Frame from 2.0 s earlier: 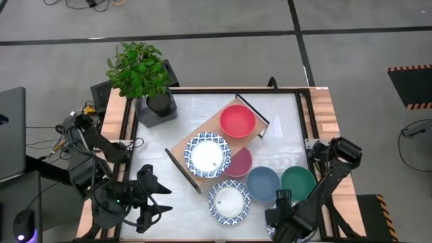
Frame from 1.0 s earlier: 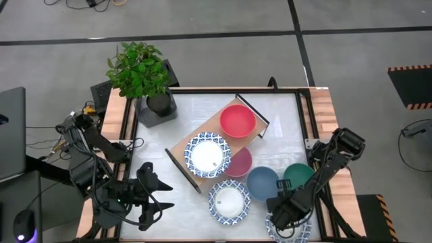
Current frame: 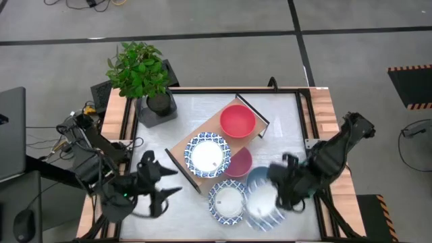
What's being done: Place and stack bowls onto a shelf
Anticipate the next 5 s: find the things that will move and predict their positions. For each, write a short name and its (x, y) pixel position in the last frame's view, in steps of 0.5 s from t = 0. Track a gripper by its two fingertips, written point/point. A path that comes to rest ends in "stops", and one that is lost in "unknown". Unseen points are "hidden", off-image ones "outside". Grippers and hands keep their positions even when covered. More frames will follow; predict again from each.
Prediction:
blue patterned paper plate: (265, 205) (231, 155) (221, 144) (215, 140) (212, 141) (211, 144) (210, 146) (201, 146) (206, 152) (208, 143) (205, 145)
robot's left gripper: (179, 174)/(182, 189) (190, 147)/(197, 156) (196, 141)/(203, 150) (195, 142)/(202, 152) (193, 138)/(199, 144) (195, 139)/(196, 139) (193, 141)/(193, 141) (182, 142)/(182, 142) (189, 140)/(189, 140) (192, 136)/(192, 136) (189, 139)/(189, 139)
robot's right gripper: (272, 184)/(272, 184) (247, 143)/(247, 143) (234, 129)/(234, 129) (231, 132)/(232, 132) (230, 132)/(230, 131) (230, 132)/(230, 131) (227, 144)/(233, 136) (242, 152)/(247, 141) (246, 152)/(251, 141) (251, 161)/(255, 149) (252, 159)/(256, 148)

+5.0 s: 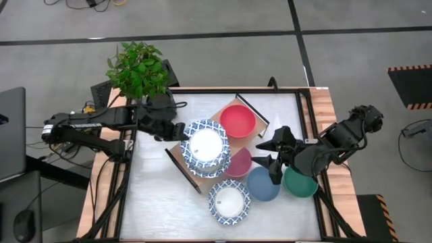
blue patterned paper plate: (205, 145) (204, 151) (207, 155) (208, 156) (209, 157) (209, 158) (209, 159) (205, 156) (202, 153) (200, 152) (198, 151)
blue patterned paper plate: (207, 155) (207, 155) (207, 156) (208, 156) (208, 158) (209, 158) (209, 159) (205, 156) (202, 154) (200, 153) (198, 151)
robot's left gripper: (189, 139)/(189, 139) (187, 143)/(187, 143) (192, 151)/(192, 151) (192, 148)/(192, 148) (192, 151)/(197, 152) (181, 155)/(187, 157) (174, 149)/(178, 151) (169, 138)/(171, 141) (169, 141)/(171, 145) (168, 154)/(167, 161) (171, 176)/(170, 185)
robot's right gripper: (252, 159)/(256, 148) (252, 158)/(257, 146) (251, 155)/(256, 144) (252, 156)/(257, 145) (253, 156)/(258, 144) (253, 156)/(258, 144) (247, 196)/(249, 182) (231, 187)/(231, 174) (223, 176)/(224, 164) (238, 205)/(238, 192) (250, 219)/(248, 205)

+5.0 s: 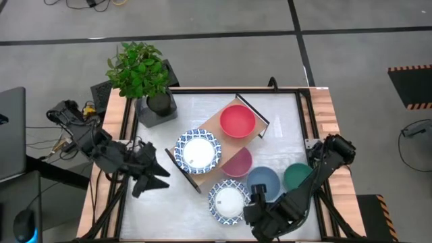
blue patterned paper plate: (229, 202) (229, 202) (229, 202) (228, 201) (230, 202) (235, 206) (239, 205) (240, 201) (235, 194) (229, 186) (221, 177)
robot's left gripper: (171, 176)/(170, 185) (171, 185)/(170, 196) (172, 182)/(171, 193) (172, 180)/(172, 191) (172, 180)/(172, 191) (172, 180)/(173, 188) (177, 186)/(178, 192) (184, 182)/(183, 186) (191, 171)/(191, 174) (195, 162)/(196, 163) (193, 163)/(196, 164)
robot's right gripper: (250, 219)/(248, 205) (248, 227)/(244, 214) (247, 222)/(243, 210) (243, 218)/(240, 209) (244, 213)/(244, 213) (249, 220)/(249, 220) (256, 226)/(256, 225) (261, 216)/(261, 216) (254, 206)/(254, 206) (248, 197)/(248, 197) (238, 188)/(238, 188)

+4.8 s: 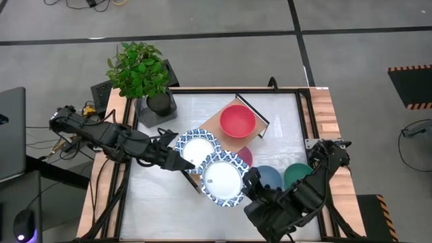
blue patterned paper plate: (225, 179) (216, 173) (212, 172) (212, 174) (211, 173) (211, 177) (212, 166) (203, 153) (194, 139) (194, 144) (196, 148)
robot's left gripper: (192, 165)/(195, 167) (194, 161)/(197, 161) (195, 160)/(198, 160) (194, 163)/(196, 163) (195, 163)/(195, 163) (195, 162)/(195, 162) (195, 152)/(195, 152) (180, 140)/(180, 140) (175, 131)/(175, 131) (176, 137)/(176, 137) (180, 143)/(180, 143)
robot's right gripper: (243, 190)/(243, 190) (232, 181)/(231, 181) (228, 180)/(228, 180) (228, 181)/(228, 181) (229, 184)/(229, 183) (229, 187)/(226, 182) (235, 199)/(231, 185) (249, 209)/(247, 193) (250, 209)/(250, 193) stops

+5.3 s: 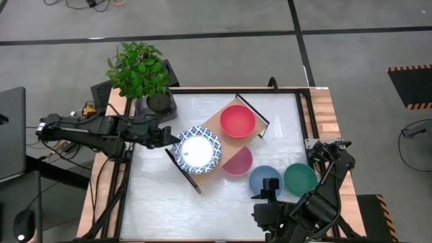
robot's left gripper: (180, 141)/(181, 141) (176, 143)/(180, 142) (169, 148)/(173, 147) (171, 136)/(172, 135) (171, 124)/(171, 123) (176, 114)/(176, 113) (173, 106)/(173, 106) stops
robot's right gripper: (253, 213)/(253, 197) (254, 214)/(253, 198) (255, 216)/(255, 200) (251, 205)/(251, 189) (259, 174)/(259, 159) (268, 149)/(269, 135) (282, 146)/(287, 137) (295, 164)/(299, 154) (296, 173)/(298, 162) (293, 174)/(297, 164) (291, 178)/(294, 169)

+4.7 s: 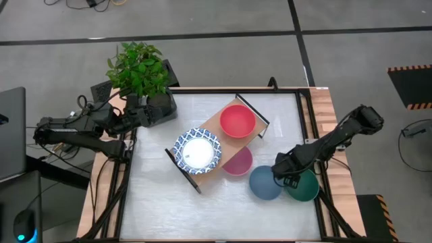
green bowl: (302, 184) (294, 188) (295, 189) (269, 141) (250, 113) (243, 114) (243, 116) stops
blue bowl: (266, 183) (259, 181) (249, 180) stops
magenta bowl: (236, 160) (233, 158) (227, 155) stops
robot's right gripper: (293, 176)/(297, 165) (293, 175)/(295, 171) (299, 174)/(300, 174) (274, 132)/(275, 132) (259, 98)/(259, 97) (250, 106)/(250, 105) (251, 106)/(252, 105) (249, 109)/(252, 105) (247, 99)/(250, 95) (247, 102)/(247, 102) (247, 103)/(248, 102)

